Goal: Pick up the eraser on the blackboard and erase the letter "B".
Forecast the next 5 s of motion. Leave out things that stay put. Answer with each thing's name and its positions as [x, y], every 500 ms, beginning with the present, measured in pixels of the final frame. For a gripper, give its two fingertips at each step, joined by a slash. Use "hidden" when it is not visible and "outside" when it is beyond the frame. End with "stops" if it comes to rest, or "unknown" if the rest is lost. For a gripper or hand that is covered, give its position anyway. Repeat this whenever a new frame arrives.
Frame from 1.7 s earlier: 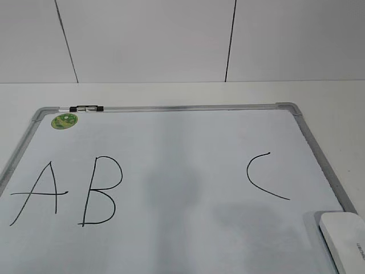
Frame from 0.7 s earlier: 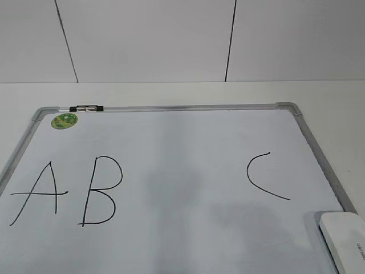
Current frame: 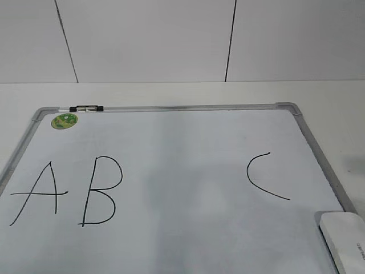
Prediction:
robot's left gripper: outside outside outside [12, 144]/[25, 144] [24, 145]/[36, 146] [26, 149]/[38, 150] [31, 155]/[43, 156] [35, 155]/[40, 155] [38, 155]/[39, 155] stops

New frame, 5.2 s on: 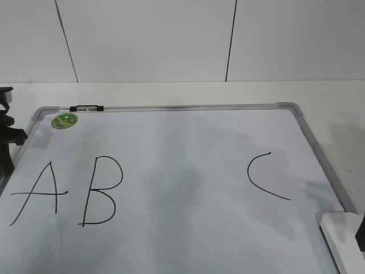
white eraser: [350, 249] [350, 249] [350, 249] [350, 249] [351, 249] [353, 248] [353, 234] [327, 187] [250, 153] [172, 175] [125, 203]
robot's right gripper: [364, 251]/outside [346, 256]/outside [337, 257]/outside [336, 262]/outside [339, 263]/outside [340, 264]/outside [340, 250]/outside [321, 177]/[358, 178] [217, 142]/[250, 136] [150, 172]/[179, 158] [100, 205]/[131, 185]

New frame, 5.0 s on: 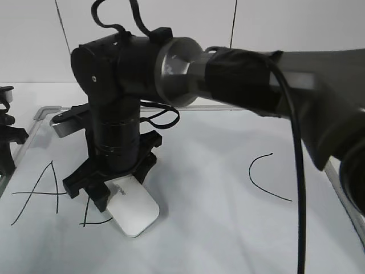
white eraser: [125, 203] [121, 206] [120, 207] stops
robot's right gripper: [100, 205]/[131, 185] [95, 209]/[126, 187] [93, 211]/[129, 185] [90, 206]/[126, 180] [90, 206]/[126, 180] [90, 206]/[126, 180] [92, 209]/[125, 185] [94, 214]/[126, 190] [95, 213]/[125, 191] [75, 237]/[105, 206] [84, 228]/[111, 198]

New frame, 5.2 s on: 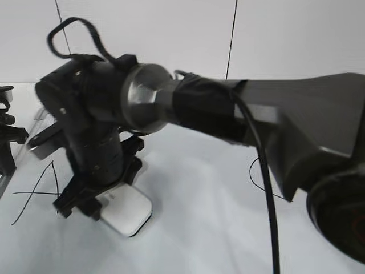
white eraser: [118, 204] [153, 171] [141, 160] [117, 175] [116, 173] [133, 157] [145, 149] [146, 150] [148, 140] [183, 116] [273, 121]
robot's right gripper: [96, 214]/[123, 187] [136, 175]/[160, 158] [121, 164]/[147, 148] [94, 182]/[120, 163] [86, 190]/[113, 168] [129, 152]/[152, 137] [99, 173]/[124, 154] [95, 175]/[121, 157] [126, 144]/[151, 131] [157, 105]/[184, 95] [260, 84]/[292, 79]

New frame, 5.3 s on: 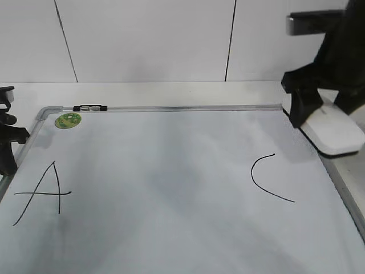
white eraser: [323, 124] [332, 158] [331, 153] [321, 157] [322, 163] [319, 163] [318, 163] [317, 164] stops
robot's left gripper: [42, 156]/[43, 156] [42, 156]/[43, 156] [43, 155]/[44, 155] [44, 155]/[45, 155] [44, 156]/[45, 156] [45, 156]/[45, 156] [45, 156]/[46, 156] [45, 156]/[46, 156] [45, 156]/[46, 156] [45, 156]/[46, 156] [42, 151]/[50, 151]
robot's right gripper: [294, 119]/[329, 114] [299, 152]/[335, 147] [318, 150]/[353, 146] [296, 158]/[327, 156] [298, 161]/[329, 158] [297, 159]/[328, 158] [297, 158]/[328, 158] [296, 159]/[328, 158] [297, 151]/[334, 150] [305, 126]/[340, 125] [291, 103]/[324, 106]

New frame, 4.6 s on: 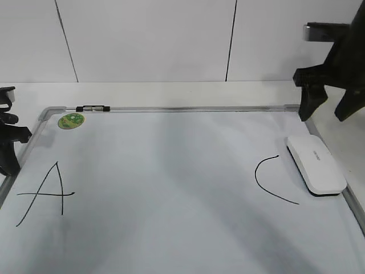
robot's left gripper: [45, 156]/[46, 156] [40, 140]/[53, 139] [13, 117]/[29, 118] outside/[6, 63] outside outside stops
robot's right gripper: [302, 116]/[337, 116] [290, 103]/[323, 106] [300, 79]/[335, 82] [348, 52]/outside outside outside stops

